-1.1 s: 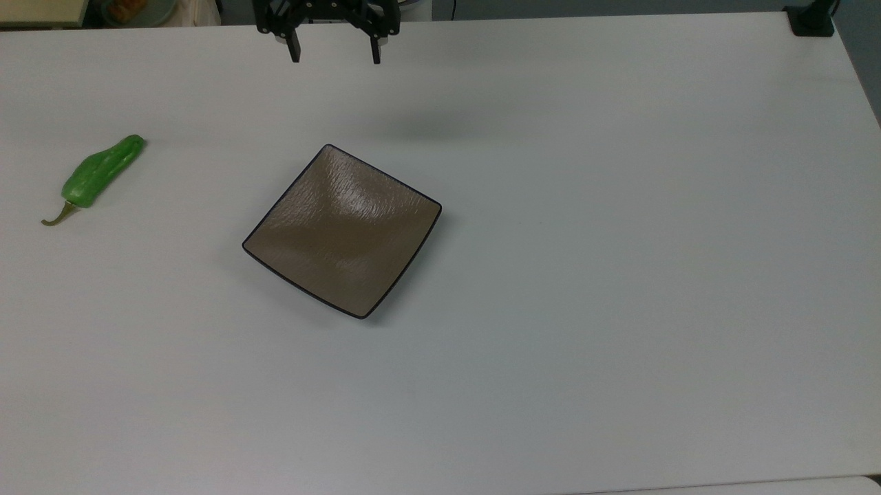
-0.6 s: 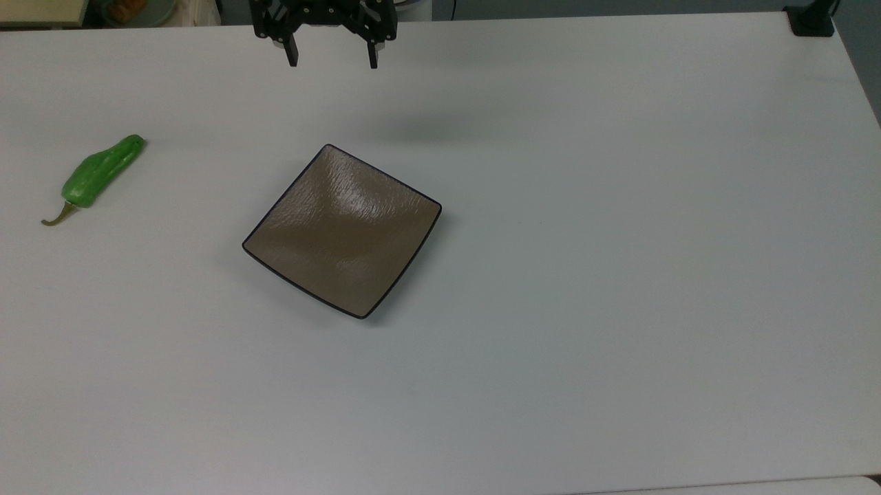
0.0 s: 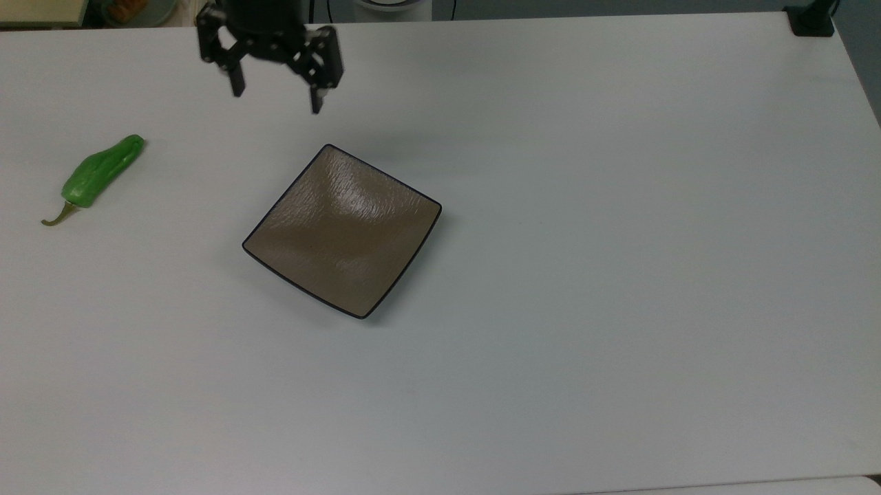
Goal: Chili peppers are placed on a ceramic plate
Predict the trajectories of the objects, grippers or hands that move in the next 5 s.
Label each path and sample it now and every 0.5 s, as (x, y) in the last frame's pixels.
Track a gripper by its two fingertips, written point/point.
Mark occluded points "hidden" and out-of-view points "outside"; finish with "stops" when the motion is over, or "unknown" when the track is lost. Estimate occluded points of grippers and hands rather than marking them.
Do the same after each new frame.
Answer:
green chili pepper: (99, 175) (99, 175) (99, 175) (99, 175) (99, 175) (98, 174) (93, 172) (89, 178) (114, 181) (189, 177) (284, 201)
gripper: (240, 94)/(311, 109) (134, 111)/(195, 139) (85, 152)/(136, 184) (73, 159)/(121, 191) (54, 154)/(101, 185) (64, 158)/(108, 187) (76, 171)/(97, 184) (70, 175)/(92, 188) (95, 181)/(117, 194) (172, 180)/(195, 191) (271, 205)/(295, 214)

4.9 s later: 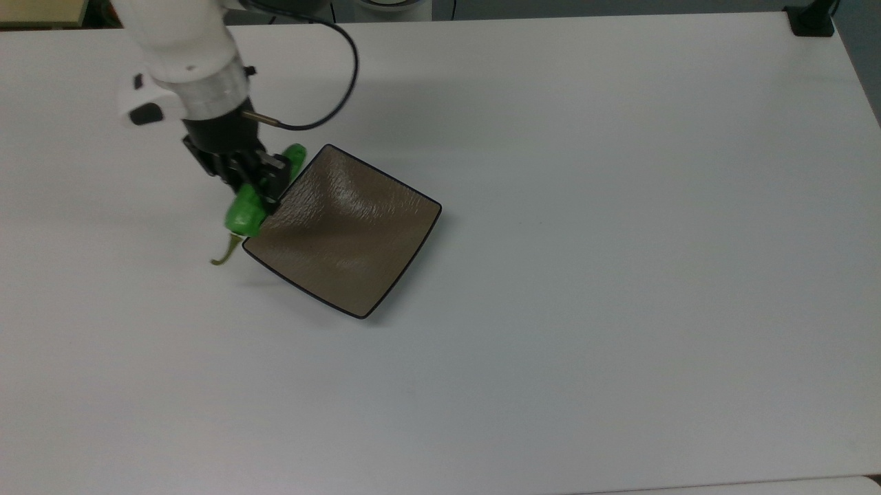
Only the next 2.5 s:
green chili pepper: (263, 194) (334, 223) (346, 247) stops
gripper: (247, 199)/(271, 209) (321, 228)/(353, 237) (310, 222)/(368, 238) (290, 129)/(356, 133) (322, 61)/(391, 60) (329, 64)/(400, 64)

